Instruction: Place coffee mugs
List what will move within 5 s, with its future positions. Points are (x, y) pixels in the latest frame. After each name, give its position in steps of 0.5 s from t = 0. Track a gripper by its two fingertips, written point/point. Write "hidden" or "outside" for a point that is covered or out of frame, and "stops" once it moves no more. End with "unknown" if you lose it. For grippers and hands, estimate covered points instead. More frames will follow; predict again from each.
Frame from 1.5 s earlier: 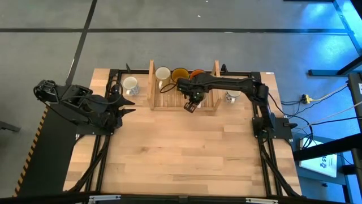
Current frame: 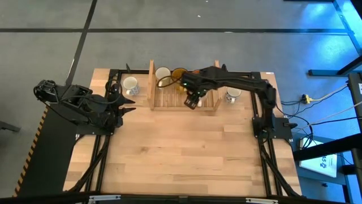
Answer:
white mug with dark pattern: (232, 93) (232, 93) (232, 93) (232, 93) (233, 94) (233, 94) (233, 97) (231, 110) (220, 121) (202, 126) (189, 118)
robot's left gripper: (135, 103)/(136, 108) (136, 101)/(136, 106) (138, 95)/(139, 99) (138, 90)/(141, 94) (138, 88)/(141, 92) (138, 88)/(141, 92) (138, 88)/(141, 92) (139, 87)/(142, 91) stops
robot's right gripper: (192, 98)/(196, 91) (214, 95)/(220, 89) (235, 89)/(242, 86) (238, 94)/(245, 91) (237, 90)/(244, 89) (238, 91)/(240, 91) (241, 92)/(241, 92) (237, 103)/(237, 103) (226, 115)/(226, 115) (207, 122)/(207, 122) (192, 120)/(192, 120)

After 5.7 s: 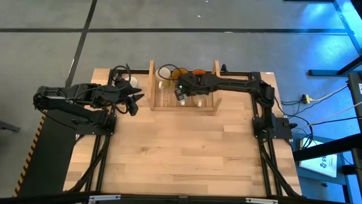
robot's left gripper: (142, 90)/(144, 94) (142, 91)/(144, 95) (142, 91)/(144, 95) (142, 91)/(144, 95) (142, 91)/(144, 95) (143, 95)/(145, 99) (142, 104)/(143, 108) (135, 92)/(138, 95) (131, 84)/(134, 87) (132, 85)/(135, 88) (134, 85)/(137, 88)
robot's right gripper: (187, 89)/(187, 89) (190, 93)/(190, 93) (189, 93)/(189, 93) (187, 93)/(191, 92) (183, 90)/(188, 88) (186, 118)/(189, 113) (200, 121)/(202, 116) (206, 116)/(208, 111) (208, 112)/(211, 107) stops

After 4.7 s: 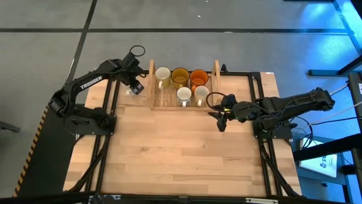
white mug with pale blue pattern: (131, 86) (131, 86) (131, 87) (129, 92) (126, 97) (135, 98) (150, 96) (165, 94) stops
robot's left gripper: (134, 83)/(137, 86) (135, 87)/(138, 89) (136, 90)/(137, 91) (133, 92)/(134, 92) (133, 98)/(133, 98) (137, 114)/(137, 115) (160, 103)/(160, 103) (170, 97)/(171, 97) (171, 96)/(171, 97) (172, 99)/(172, 99) (171, 98)/(173, 101)

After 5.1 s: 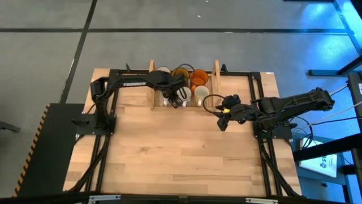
robot's left gripper: (171, 96)/(174, 99) (172, 92)/(173, 96) (161, 101)/(161, 102) (149, 106)/(149, 106) (149, 111)/(149, 111) (146, 112)/(146, 112) stops
robot's right gripper: (213, 113)/(216, 108) (211, 112)/(213, 107) (212, 106)/(212, 105) (223, 103)/(223, 103) (223, 105)/(223, 105) (224, 107)/(224, 107) (226, 106)/(226, 106) (228, 110)/(228, 110) stops

